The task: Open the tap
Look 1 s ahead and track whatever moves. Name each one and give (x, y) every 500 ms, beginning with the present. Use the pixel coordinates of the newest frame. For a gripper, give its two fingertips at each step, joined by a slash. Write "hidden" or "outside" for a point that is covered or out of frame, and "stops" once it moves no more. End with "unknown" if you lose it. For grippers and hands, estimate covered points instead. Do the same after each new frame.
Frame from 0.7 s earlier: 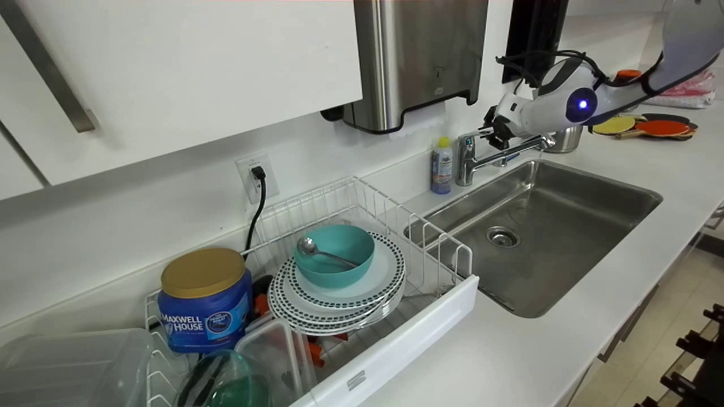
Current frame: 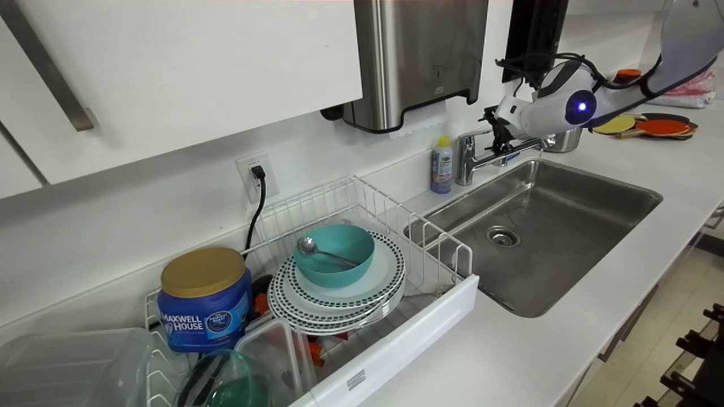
gripper: (480, 123)/(487, 149) (498, 122)/(505, 149) (538, 116)/(547, 145)

